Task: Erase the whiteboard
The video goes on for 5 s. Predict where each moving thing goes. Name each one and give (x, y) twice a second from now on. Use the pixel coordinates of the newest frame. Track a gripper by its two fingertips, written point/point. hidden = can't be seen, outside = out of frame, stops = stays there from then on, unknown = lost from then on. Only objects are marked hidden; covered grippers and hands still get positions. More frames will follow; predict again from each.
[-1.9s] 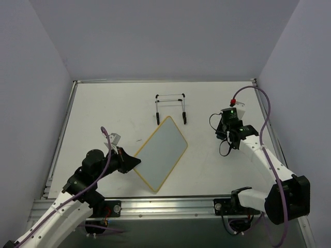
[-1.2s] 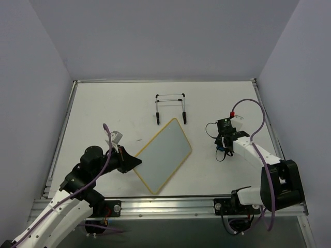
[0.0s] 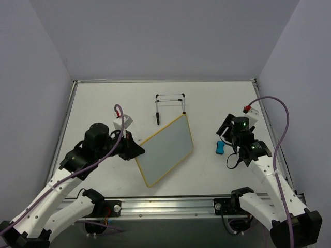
yellow-framed whiteboard: (165, 150) (177, 129) (170, 97) (166, 98) (164, 97) (165, 96) (169, 92) (170, 95) (169, 98) (169, 100) (169, 100)
robot's left gripper: (144, 150)/(144, 150) (154, 122)/(154, 122) (146, 88)/(146, 89) (142, 80)/(142, 80) (145, 78)/(145, 78) (147, 78)/(147, 78) (150, 76)/(150, 76) (150, 79)/(150, 79) (151, 82)/(151, 82) (151, 85)/(151, 85) (151, 85)/(151, 85)

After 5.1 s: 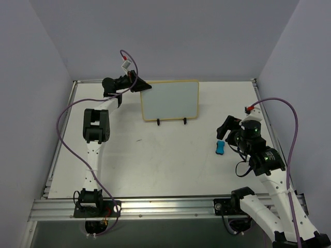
robot's left gripper: (152, 85)/(152, 85) (152, 85)/(152, 86) (150, 86)/(150, 86) (151, 85)/(150, 87) (151, 85)/(150, 89) (142, 82)/(143, 85) (123, 71)/(129, 71) (93, 83)/(111, 77) (71, 136)/(93, 134) (60, 151)/(83, 149) (59, 153)/(82, 151)
robot's right gripper: (218, 130)/(233, 134) (218, 129)/(233, 134) (218, 129)/(233, 134) (217, 130)/(232, 134) (216, 130)/(232, 134) (216, 130)/(231, 134) (216, 130)/(231, 134) (220, 123)/(242, 129) (238, 119)/(265, 124) (252, 126)/(280, 133) (254, 129)/(282, 136)

